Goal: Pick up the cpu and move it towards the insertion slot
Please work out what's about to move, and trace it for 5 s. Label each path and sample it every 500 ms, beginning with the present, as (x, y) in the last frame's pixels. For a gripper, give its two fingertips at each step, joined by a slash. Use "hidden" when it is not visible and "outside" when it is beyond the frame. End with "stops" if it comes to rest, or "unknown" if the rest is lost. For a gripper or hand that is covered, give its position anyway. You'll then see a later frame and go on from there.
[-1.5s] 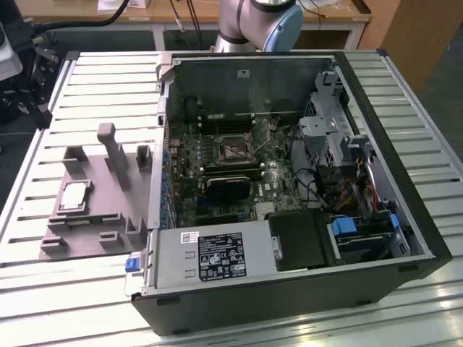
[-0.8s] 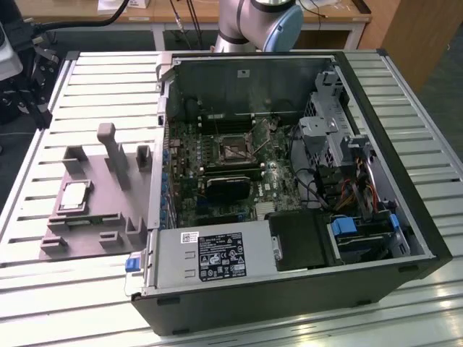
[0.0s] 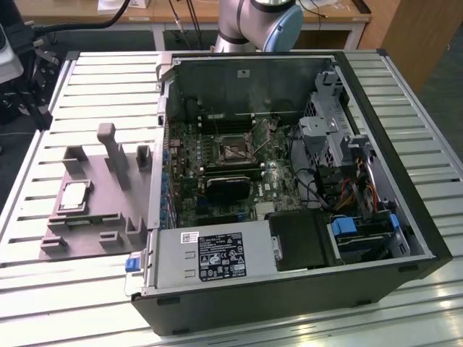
gripper: (17, 134)/(17, 134) (18, 137)/(18, 137) (19, 140)/(19, 140) (21, 144)/(21, 144) (23, 148)/(22, 148) (24, 151)/(24, 151) (25, 154)/(25, 154) (26, 157)/(26, 157) (27, 160)/(26, 160) (27, 163)/(27, 163) (27, 167)/(27, 167)

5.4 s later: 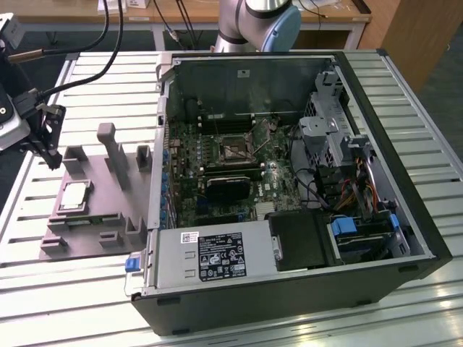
gripper: (27, 170)/(26, 170) (28, 173)/(28, 173) (29, 177)/(29, 177) (30, 180)/(30, 180) (30, 184)/(30, 184) (32, 187)/(32, 187) (34, 190)/(34, 190) (38, 194)/(38, 194) (40, 195)/(40, 195) (40, 195)/(40, 196) (47, 195)/(33, 196)

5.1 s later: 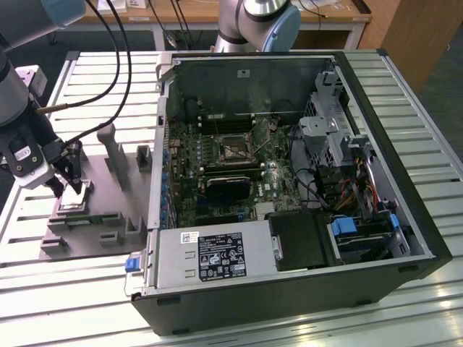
gripper: (47, 195)/(33, 196) (53, 194)/(26, 195) (54, 194)/(24, 195) (54, 196)/(24, 197) (55, 198)/(24, 199) (56, 200)/(25, 200) stops

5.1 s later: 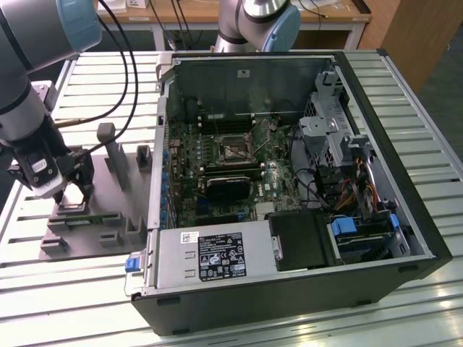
silver square CPU: (74, 194) (74, 194) (74, 194) (74, 194) (74, 194) (73, 192) (71, 189) (69, 187) (67, 184) (65, 181) (61, 177)
gripper: (59, 200)/(30, 201) (59, 201)/(30, 202) (59, 201)/(30, 202) (57, 202)/(33, 202) (57, 202)/(33, 202) (56, 200)/(32, 201) (54, 198)/(30, 198) (53, 196)/(28, 196) (52, 193)/(27, 194) (50, 190)/(24, 191) (48, 187)/(22, 188)

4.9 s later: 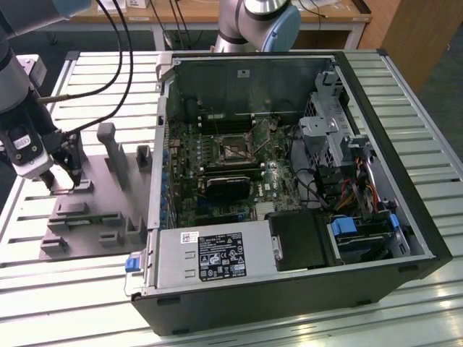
silver square CPU: (62, 178) (59, 173) (54, 167) (51, 161) (47, 155) (44, 150) (40, 144) (36, 138) (32, 130) (27, 123) (23, 117)
gripper: (48, 188)/(23, 188) (46, 184)/(20, 185) (43, 179)/(16, 180) (39, 173)/(12, 174) (36, 168)/(8, 169) (32, 162)/(4, 163) (28, 156)/outside (24, 149)/outside (20, 142)/outside (17, 136)/outside (13, 129)/outside

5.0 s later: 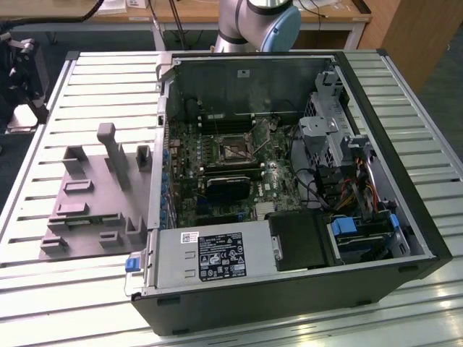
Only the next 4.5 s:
silver square CPU: (23, 117) (19, 110) (14, 103) (21, 102) (28, 102) (42, 101) (56, 100) (71, 100) (86, 99) (100, 98)
gripper: (13, 129)/outside (8, 120)/outside (6, 117)/outside (8, 117)/outside (19, 117)/outside (34, 117)/(1, 118) (49, 117)/(17, 118) (65, 118)/(33, 118) (81, 118)/(49, 119) (97, 118)/(66, 119)

